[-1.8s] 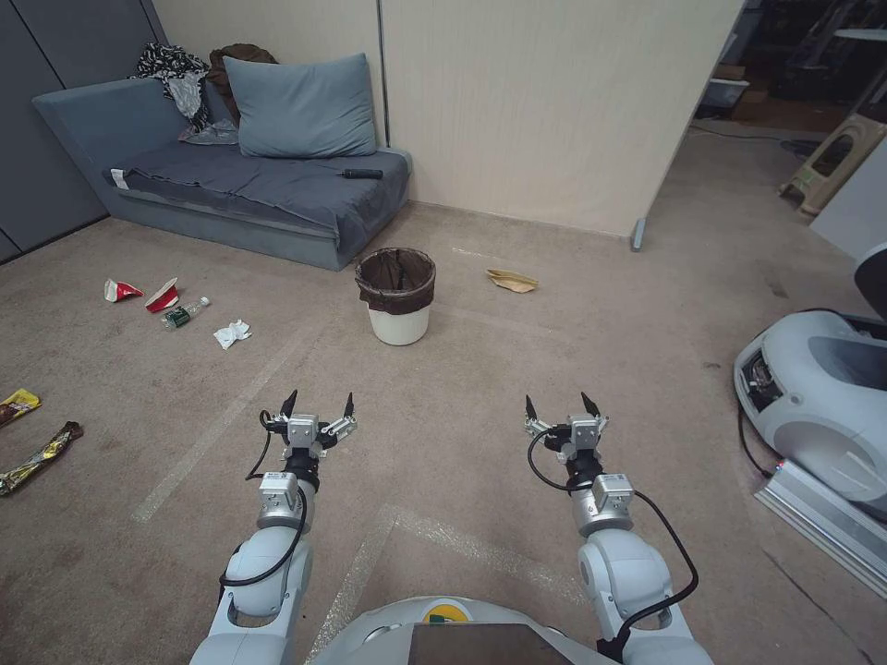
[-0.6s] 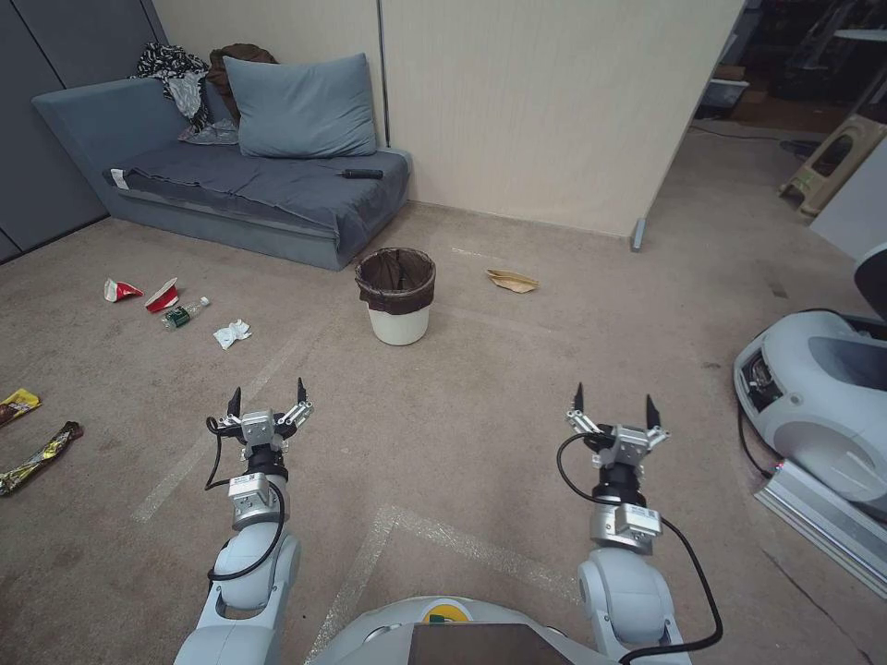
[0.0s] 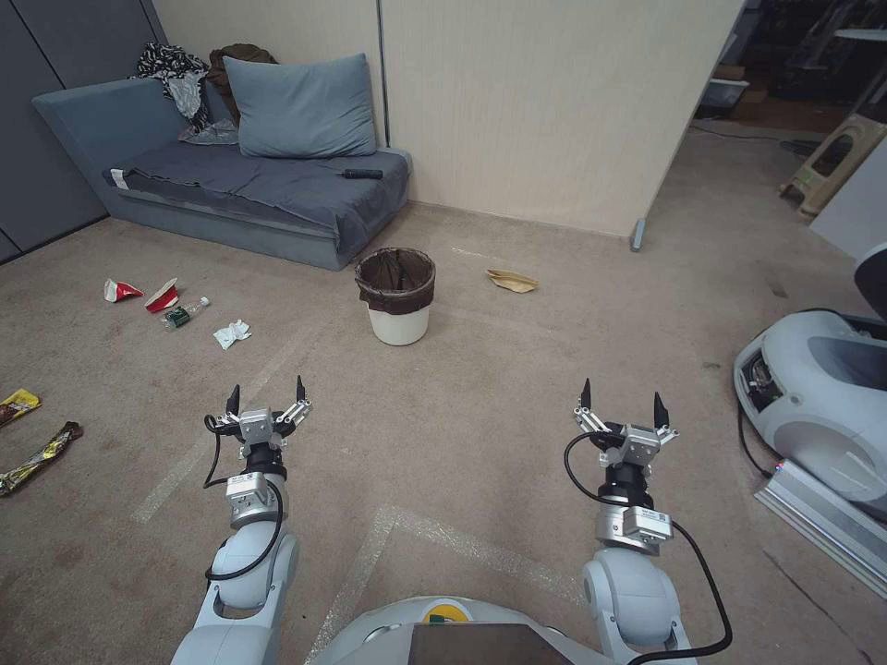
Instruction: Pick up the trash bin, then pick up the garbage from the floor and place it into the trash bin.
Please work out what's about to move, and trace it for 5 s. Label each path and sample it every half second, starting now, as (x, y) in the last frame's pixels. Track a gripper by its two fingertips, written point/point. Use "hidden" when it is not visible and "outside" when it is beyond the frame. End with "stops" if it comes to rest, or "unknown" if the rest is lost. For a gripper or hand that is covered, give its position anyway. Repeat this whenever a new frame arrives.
white trash bin with dark liner: (396, 295) (396, 295) (394, 302) (389, 337) (384, 378) (381, 396) stops
brown paper bag: (513, 281) (513, 281) (511, 287) (520, 312) (528, 342) (532, 355) stops
robot's left gripper: (239, 384)/(300, 374) (240, 384)/(301, 374) (241, 384)/(301, 374) (240, 383)/(301, 373) (238, 383)/(299, 373) (235, 382)/(297, 371) (232, 379)/(294, 368) (240, 346)/(301, 341) (293, 330)/(344, 335) (306, 336)/(351, 340) (305, 352)/(349, 355)
robot's right gripper: (655, 393)/(590, 379) (652, 392)/(586, 380) (652, 392)/(587, 379) (652, 392)/(586, 379) (651, 391)/(585, 379) (652, 390)/(586, 378) (650, 390)/(585, 378) (649, 390)/(585, 378) (650, 394)/(587, 382) (642, 398)/(580, 385) (638, 399)/(576, 385)

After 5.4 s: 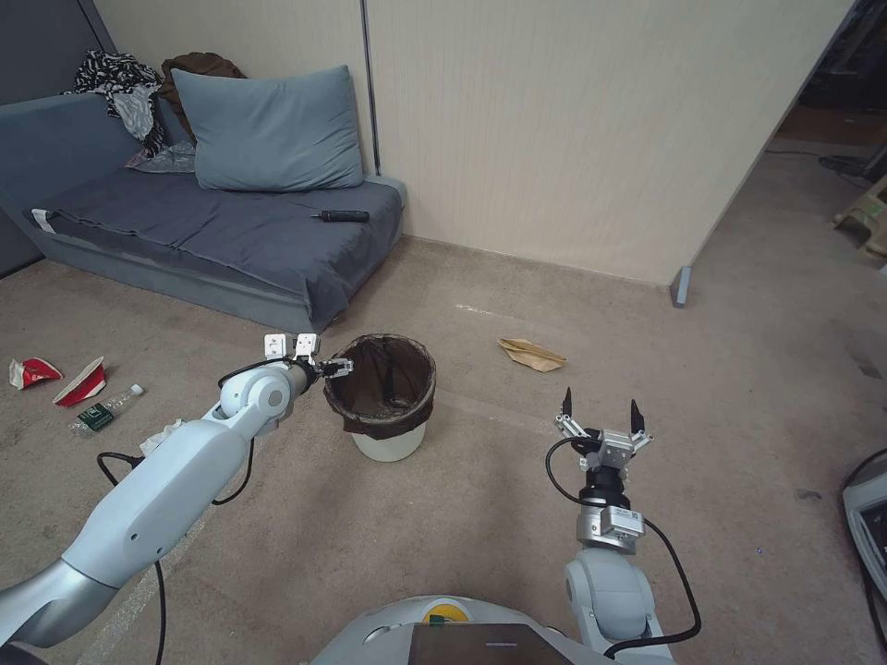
white trash bin with dark liner: (381, 396) (381, 396) (381, 396) (381, 396) (384, 393) (387, 387) (394, 390) (409, 401) (420, 427) (426, 454) (426, 455)
robot's left gripper: (310, 359)/(352, 358) (325, 359)/(365, 355) (322, 367)/(362, 360) (334, 367)/(357, 362) (343, 370)/(345, 370) (342, 369)/(343, 368) (347, 363)/(348, 363) (361, 371)/(362, 371) (366, 403)/(367, 403) (371, 430)/(372, 430) (367, 429)/(368, 429)
robot's right gripper: (634, 400)/(572, 387) (631, 400)/(570, 388) (628, 399)/(567, 387) (628, 397)/(567, 385) (630, 396)/(569, 384) (631, 396)/(569, 383) (651, 393)/(587, 377) (676, 394)/(609, 376) (682, 395)/(613, 377) (692, 396)/(621, 377) (697, 395)/(625, 376)

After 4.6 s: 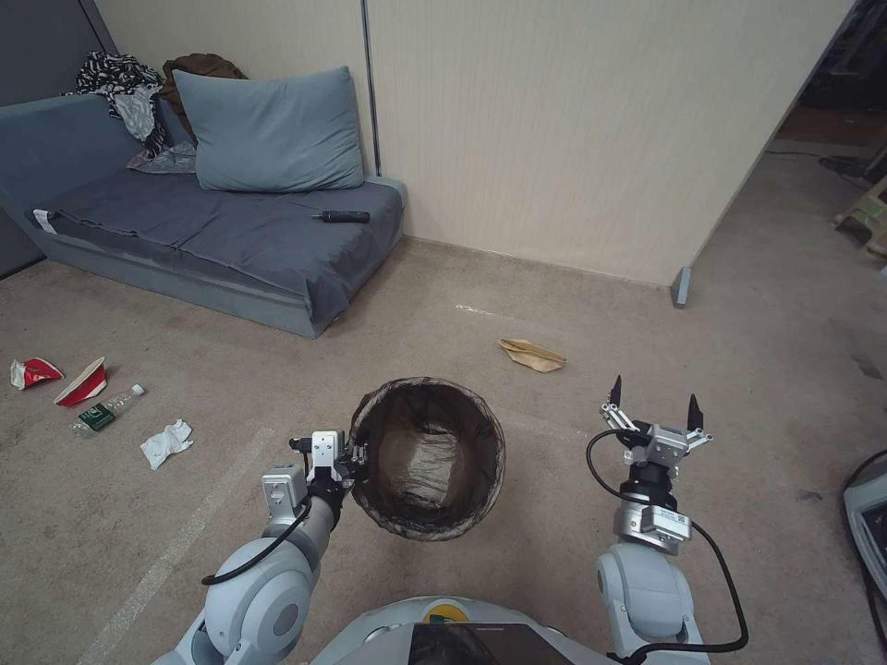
white trash bin with dark liner: (427, 459) (425, 454) (427, 454) (428, 453) (427, 451) (426, 449) (425, 445) (423, 443) (421, 440) stops
brown paper bag: (532, 355) (532, 355) (532, 356) (537, 368) (546, 393) (553, 418) (558, 437) stops
robot's left gripper: (370, 430)/(371, 430) (366, 431)/(368, 431) (367, 432)/(368, 431) (367, 428)/(369, 428) (367, 428)/(368, 427) (367, 426)/(368, 425) (365, 423)/(367, 423) (365, 421)/(366, 421) (362, 419)/(363, 419) stops
robot's right gripper: (693, 396)/(622, 376) (698, 395)/(625, 376) (695, 397)/(623, 378) (691, 398)/(619, 380) (689, 397)/(618, 380) (690, 398)/(619, 380) (690, 397)/(618, 379) (690, 396)/(619, 379) (713, 389)/(640, 378) (695, 365)/(632, 372) (645, 386)/(600, 404)

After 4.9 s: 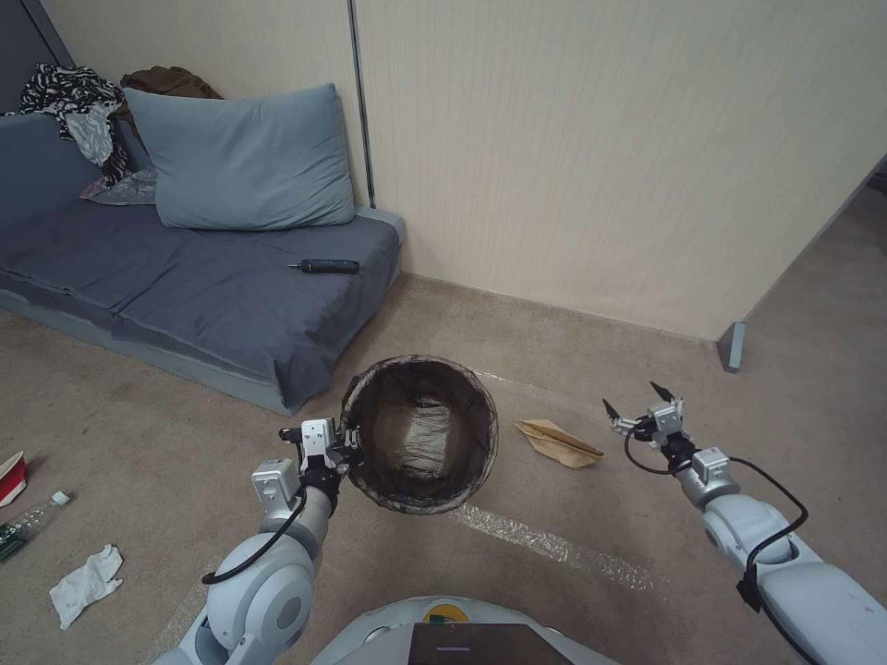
brown paper bag: (560, 443) (560, 443) (560, 443) (560, 443) (560, 443) (560, 443) (560, 443) (560, 443) (558, 443) (559, 439) (569, 415)
robot's right gripper: (651, 383)/(604, 399) (628, 394)/(589, 416) (600, 409)/(566, 433) (603, 432)/(571, 455) (611, 436)/(579, 458) (606, 436)/(574, 457) (598, 437)/(567, 456) (590, 436)/(559, 453) (575, 436)/(558, 446) (567, 441)/(565, 442) (573, 430)/(573, 430)

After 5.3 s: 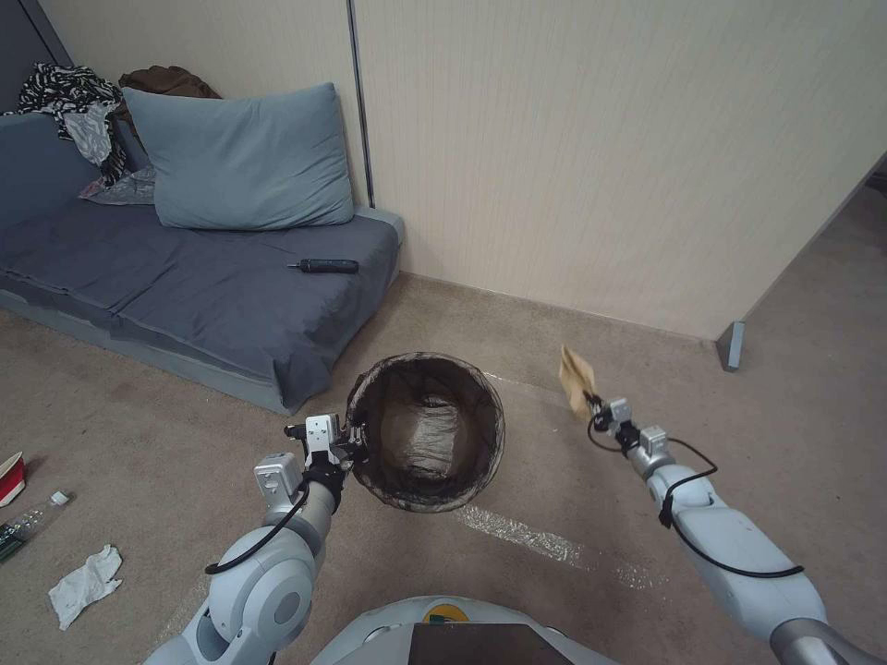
white trash bin with dark liner: (425, 432) (436, 445) (440, 449) (442, 450) (441, 449) (441, 449) (441, 448) (440, 443) (437, 442) stops
brown paper bag: (579, 387) (605, 249) (546, 264) (467, 316) (442, 382) (432, 410) (433, 436) (423, 462) (424, 460) (416, 453) (416, 457)
robot's left gripper: (368, 412)/(369, 411) (380, 423)/(381, 423) (383, 425)/(385, 425) (384, 425)/(385, 425) (383, 423)/(385, 423) (383, 422)/(384, 422) (383, 421)/(384, 421) (383, 419)/(385, 419) (380, 418)/(382, 418) stops
robot's right gripper: (589, 385)/(589, 385) (620, 252)/(620, 252) (565, 229)/(565, 229) (485, 334)/(485, 334) (455, 396)/(455, 396) (451, 414)/(450, 415) (454, 413)/(433, 435) (474, 388)/(432, 432) (613, 294)/(549, 307) (664, 364)/(592, 366) (655, 397)/(585, 393)

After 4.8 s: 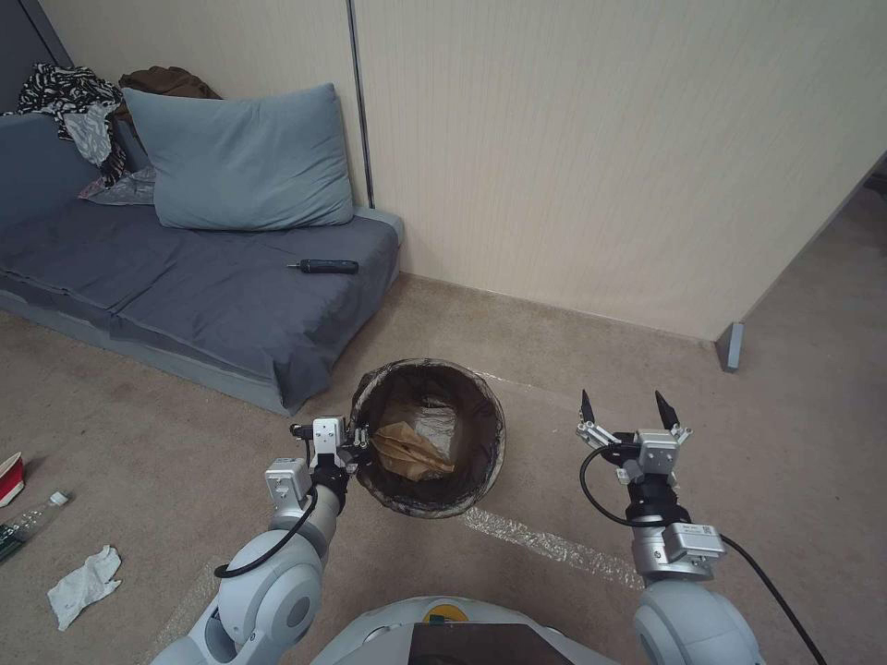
brown paper bag: (412, 452) (422, 466) (424, 466) (423, 464) (422, 463) stops

